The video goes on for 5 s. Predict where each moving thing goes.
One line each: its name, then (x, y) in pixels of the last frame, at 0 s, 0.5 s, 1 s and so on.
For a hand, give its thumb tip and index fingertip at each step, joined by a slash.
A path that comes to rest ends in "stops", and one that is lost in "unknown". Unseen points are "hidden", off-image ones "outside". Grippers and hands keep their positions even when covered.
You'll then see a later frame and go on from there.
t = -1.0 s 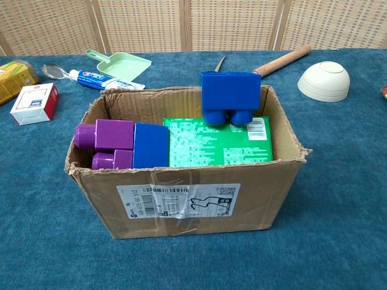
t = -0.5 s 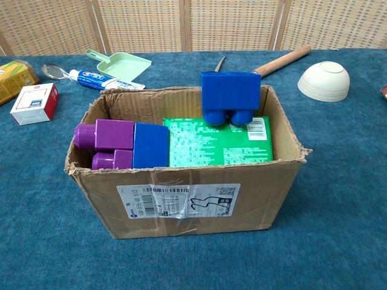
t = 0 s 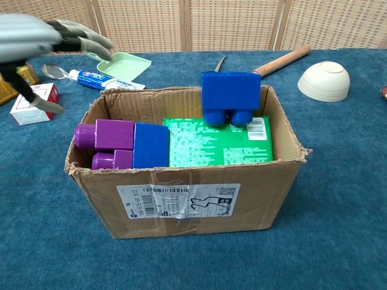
red-handled tool in plastic packaging: hidden hidden hidden hidden hidden (116, 40) (108, 10) (141, 3) (144, 7) (155, 45) (173, 88)
blue two-stud toy block: (230, 97) (230, 97) (230, 97) (230, 97) (230, 97) (230, 97) (230, 97) (230, 97) (230, 97) (231, 97) (242, 98)
five-fingered robot hand: (63, 110)/(111, 59) (129, 114)/(168, 88) (154, 121)/(185, 104) (164, 121)/(179, 113) (151, 104)/(155, 94) (122, 50)/(119, 35) (114, 5)/(109, 0) outside outside (154, 68)/(154, 47) (143, 53)/(152, 9)

